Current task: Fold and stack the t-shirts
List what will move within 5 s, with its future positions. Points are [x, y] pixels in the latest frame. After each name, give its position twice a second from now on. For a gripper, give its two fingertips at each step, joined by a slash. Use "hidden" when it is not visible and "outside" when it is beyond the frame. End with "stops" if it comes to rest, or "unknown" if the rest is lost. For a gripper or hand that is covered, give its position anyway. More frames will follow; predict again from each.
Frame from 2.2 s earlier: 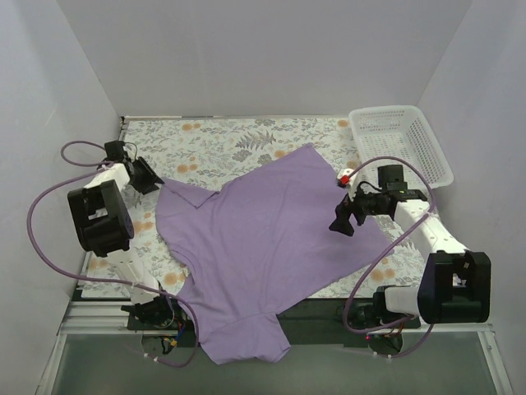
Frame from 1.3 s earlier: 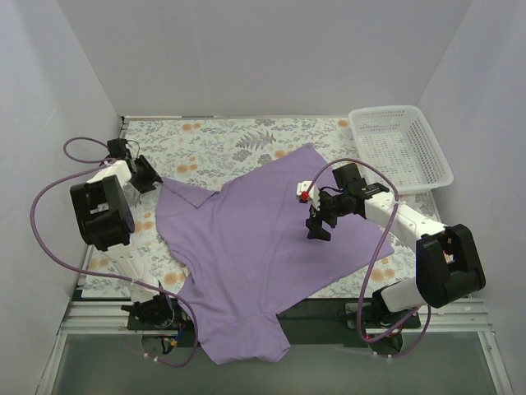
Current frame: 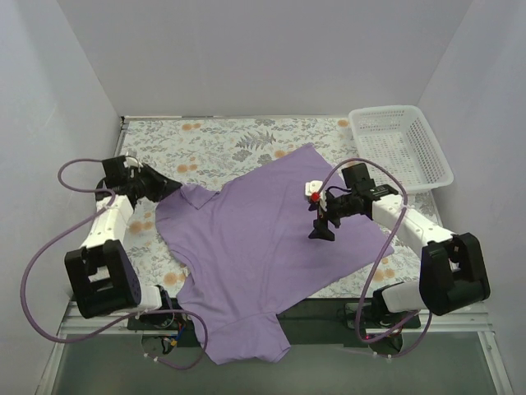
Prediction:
purple t-shirt: [265, 244] [265, 244] [266, 245] [267, 246] [269, 246] [271, 248] stops
robot's left gripper: [181, 185]/[182, 183] [191, 191]/[192, 189] [207, 200]/[207, 198] [209, 199]/[209, 197] [202, 188]/[208, 181] [220, 203]/[229, 211] [234, 222]/[237, 234] [243, 226]/[245, 236] [242, 228]/[244, 238] [239, 230]/[239, 232] [230, 229]/[231, 231]
robot's right gripper: [307, 236]/[308, 211] [246, 231]/[241, 203] [212, 222]/[220, 200] [209, 208]/[212, 204] [226, 207]/[226, 207] [234, 227]/[234, 227] [243, 242]/[243, 242] [241, 244]/[241, 244] [241, 245]/[241, 245] [249, 243]/[241, 233] [313, 141]/[321, 132]

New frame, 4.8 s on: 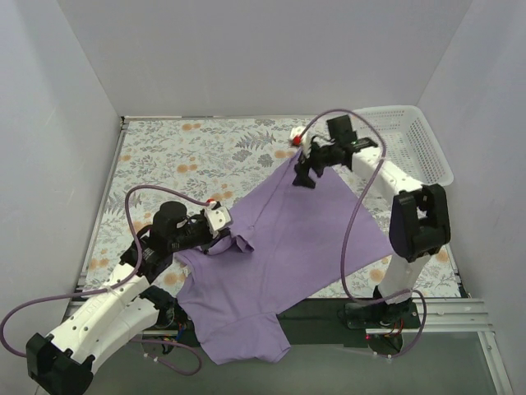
purple t-shirt: [273, 250] [273, 250] [273, 250] [273, 250] [273, 243] [262, 214] [274, 185] [292, 209] [288, 226] [277, 217] [287, 224]
robot's left gripper: [231, 230]/[232, 232] [227, 226]/[228, 228] [228, 227]/[229, 229] [228, 227]/[229, 229] [220, 211]/[221, 212] [146, 148]/[148, 149] outside [39, 125]/[42, 126] [175, 148]/[177, 148] [189, 157]/[191, 159] [159, 101]/[162, 103]
robot's right gripper: [291, 184]/[296, 162] [306, 152]/[318, 147] [305, 147]/[316, 144] [306, 147]/[309, 146] [307, 146]/[307, 146] [372, 78]/[372, 78] outside [482, 51]/[482, 51] [350, 124]/[350, 124] [348, 143]/[348, 143] [461, 40]/[461, 40]

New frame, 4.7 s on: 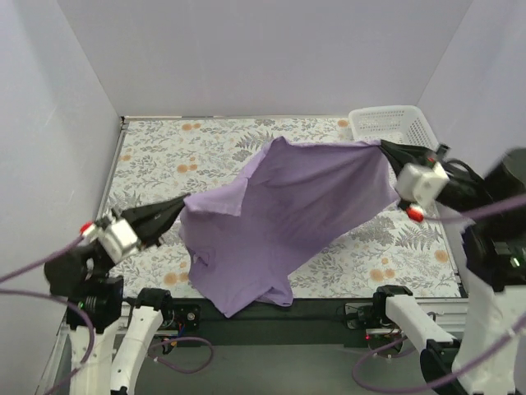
purple t-shirt: [278, 213] [291, 229] [275, 210] [274, 186] [274, 164] [279, 199] [289, 217] [267, 212] [265, 210] stops
robot's left gripper: [190, 190]/[192, 193] [195, 123]/[197, 123] [184, 126]/[186, 127] [171, 122]/[174, 123] [50, 128]/[54, 129] [23, 101]/[27, 102] [156, 129]/[158, 129] [165, 139]/[167, 138] [171, 132]/[172, 132] [168, 154]/[170, 153] [145, 150]/[146, 150]
robot's right gripper: [376, 139]/[376, 139] [396, 94]/[396, 94] [386, 129]/[386, 129] [395, 111]/[395, 111] [485, 45]/[485, 45] [524, 31]/[524, 31] [379, 91]/[379, 91] [342, 125]/[342, 125] [340, 116]/[340, 116] [338, 122]/[338, 122] [323, 112]/[323, 112]

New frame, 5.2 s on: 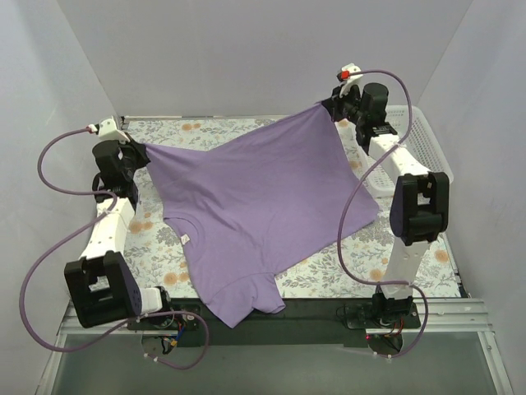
purple t-shirt: [262, 206] [261, 207] [262, 210] [263, 212] [263, 213] [264, 215] [265, 218] [267, 221] [267, 222] stops
robot's left gripper: [141, 146]/[143, 145] [155, 148]/[156, 148] [163, 159]/[165, 159] [161, 159]/[162, 158] [161, 163]/[162, 162] [170, 174]/[172, 174] [178, 180]/[179, 180] [186, 189]/[187, 189] [190, 194]/[191, 193] [195, 202]/[196, 201] [201, 208]/[202, 208]
robot's right gripper: [324, 101]/[324, 101] [320, 106]/[320, 106] [327, 106]/[327, 106] [324, 112]/[324, 112] [323, 113]/[323, 113] [322, 118]/[322, 118] [327, 123]/[327, 123] [328, 127]/[328, 127] [329, 129]/[329, 129] [327, 137]/[341, 130] [321, 144]/[333, 133]

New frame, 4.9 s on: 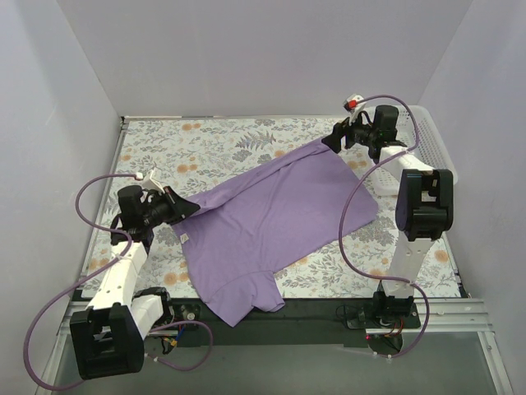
robot's left gripper: [199, 206]/[200, 206] [210, 219]/[211, 218] [212, 212]/[226, 208] [208, 208]/[221, 203] [214, 206]/[220, 204] [222, 200]/[223, 199] [242, 217]/[252, 215] [239, 173]/[247, 173] [241, 181]/[249, 181] [244, 182]/[249, 182] [243, 185]/[248, 185]
robot's right gripper: [322, 140]/[335, 128] [320, 157]/[331, 144] [324, 187]/[334, 171] [325, 217]/[335, 199] [330, 214]/[341, 197] [332, 214]/[343, 197] [335, 212]/[346, 196] [335, 213]/[346, 197] stops

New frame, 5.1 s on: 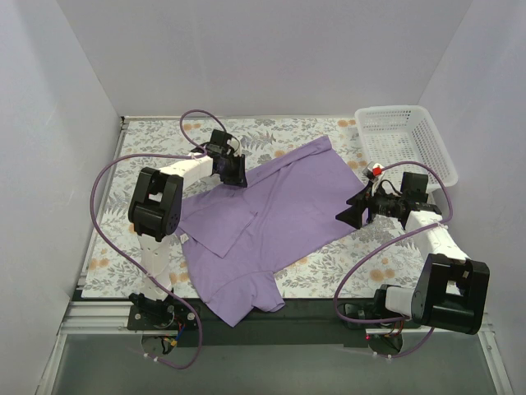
robot's left gripper: [244, 185]/[248, 185] [247, 192]/[253, 193] [238, 167]/[250, 170] [199, 191]/[220, 193] [191, 202]/[215, 203] stops
robot's right gripper: [336, 215]/[346, 201] [336, 215]/[346, 202] [336, 212]/[346, 200] [322, 130]/[334, 124] [323, 139]/[335, 136] [321, 139]/[328, 137] [324, 144]/[324, 144] [331, 141]/[331, 141] [335, 149]/[339, 147] [325, 146]/[334, 140] [319, 158]/[326, 153]

